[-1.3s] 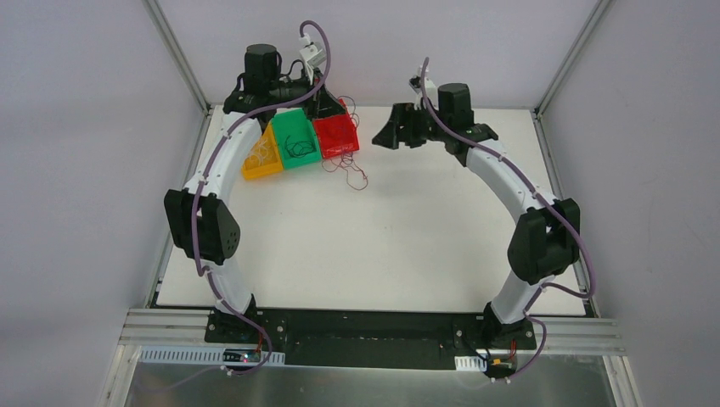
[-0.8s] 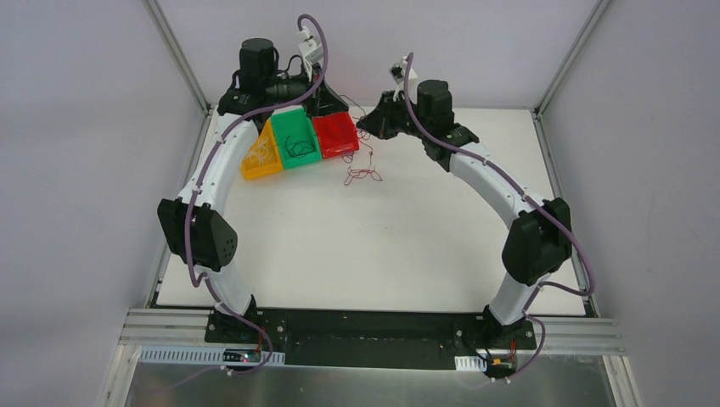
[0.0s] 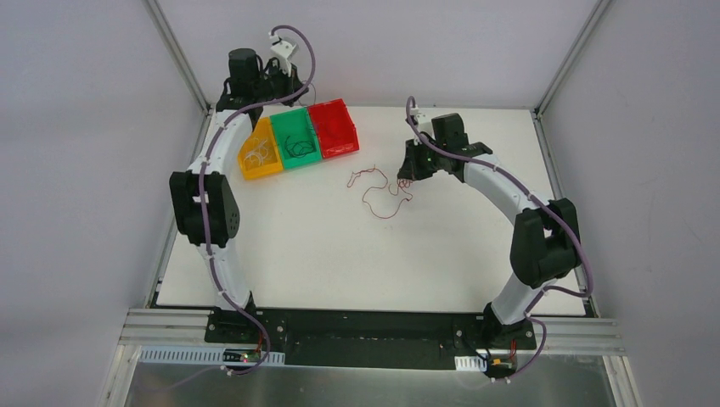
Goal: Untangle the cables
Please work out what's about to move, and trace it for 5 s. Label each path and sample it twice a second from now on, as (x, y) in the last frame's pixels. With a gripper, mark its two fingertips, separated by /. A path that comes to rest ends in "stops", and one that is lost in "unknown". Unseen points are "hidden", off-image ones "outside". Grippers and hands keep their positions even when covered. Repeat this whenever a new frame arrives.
thin red cable: (382, 190) (384, 185) (385, 175) (390, 178) (395, 186) (398, 188) (399, 188) (400, 188) (400, 188) (398, 188) (387, 176)
thin black cable: (306, 99) (300, 126) (297, 143) stops
robot's left gripper: (306, 86)/(307, 87) (295, 109)/(304, 115) (317, 107)/(333, 129) (341, 165)/(354, 169) (360, 182)/(370, 182) (387, 179)/(388, 179) (385, 169)/(396, 169) (376, 177)/(389, 177) (383, 182)/(395, 182) (390, 186)/(391, 186) (379, 158)/(380, 158)
robot's right gripper: (399, 176)/(399, 176) (404, 173)/(404, 173) (397, 141)/(397, 141) (409, 153)/(409, 153) (406, 169)/(406, 169) (400, 168)/(400, 168) (398, 169)/(398, 169) (397, 171)/(397, 171) (392, 176)/(392, 176) (383, 171)/(383, 171) (394, 141)/(408, 153)

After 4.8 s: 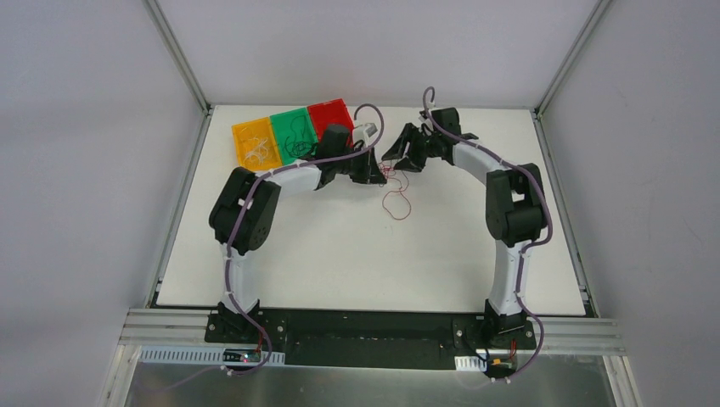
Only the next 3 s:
thin red cable: (395, 188) (362, 134) (334, 99) (333, 125) stops
robot's left gripper: (385, 180)/(386, 180) (350, 100)/(351, 100) (332, 113)/(332, 113) (329, 130)/(329, 131) (326, 127)/(327, 127) (321, 129)/(335, 132) (303, 104)/(329, 106)
robot's right gripper: (384, 158)/(394, 167) (414, 123)/(432, 137) (424, 134)/(442, 148) (426, 136)/(445, 149) (426, 137)/(445, 150) stops

